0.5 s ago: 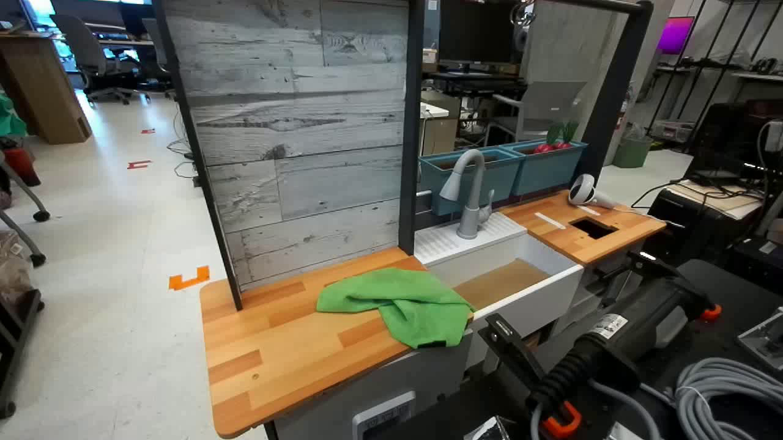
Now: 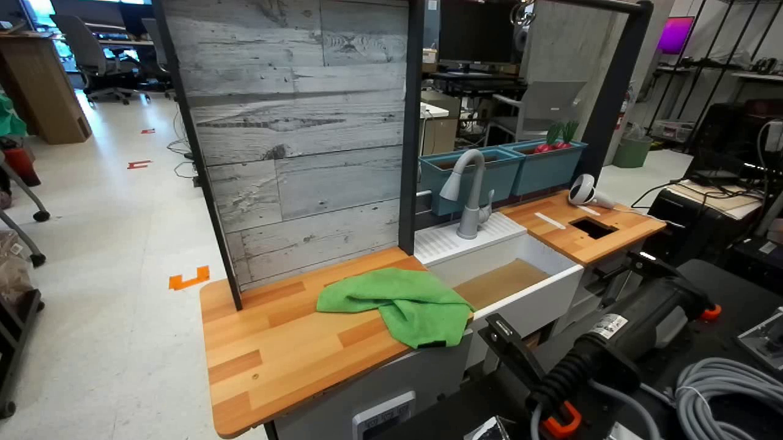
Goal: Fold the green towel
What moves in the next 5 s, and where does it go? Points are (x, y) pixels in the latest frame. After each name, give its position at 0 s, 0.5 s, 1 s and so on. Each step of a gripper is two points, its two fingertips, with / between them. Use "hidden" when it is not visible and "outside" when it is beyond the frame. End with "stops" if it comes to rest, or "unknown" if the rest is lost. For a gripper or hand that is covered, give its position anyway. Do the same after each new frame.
gripper: outside outside outside/(653, 23) (664, 59)/(580, 74) (666, 51)/(582, 67) (667, 52)/(582, 67) (632, 67)/(550, 80) (500, 114)/(430, 125) (414, 181)/(352, 189) (413, 182)/(353, 190) (400, 215)/(345, 226)

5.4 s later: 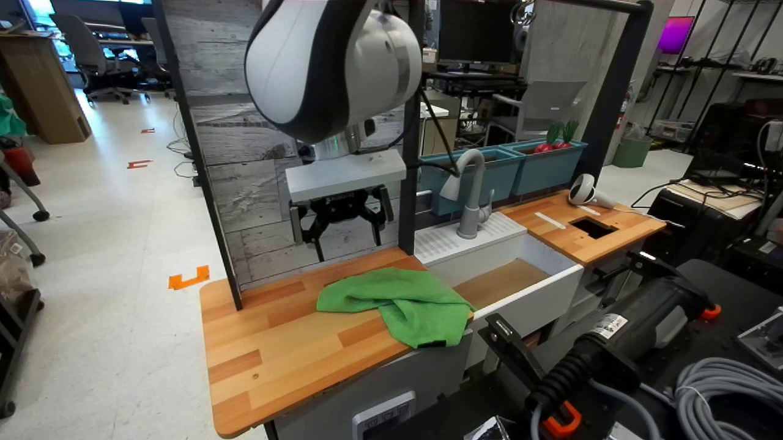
green towel: (403, 303) (403, 303) (403, 303) (397, 303) (376, 311) (348, 323) (324, 339) (334, 338) (378, 328) (417, 321) (423, 320)
gripper: (375, 244)/(324, 258) (356, 274)/(306, 292) (346, 291)/(304, 305) (330, 300)/(315, 305) (316, 306)/(314, 307) (266, 341)/(264, 342) (231, 349)/(229, 350) (285, 292)/(282, 293) (389, 281)/(387, 282) (439, 281)/(437, 282) (457, 289)/(436, 300)

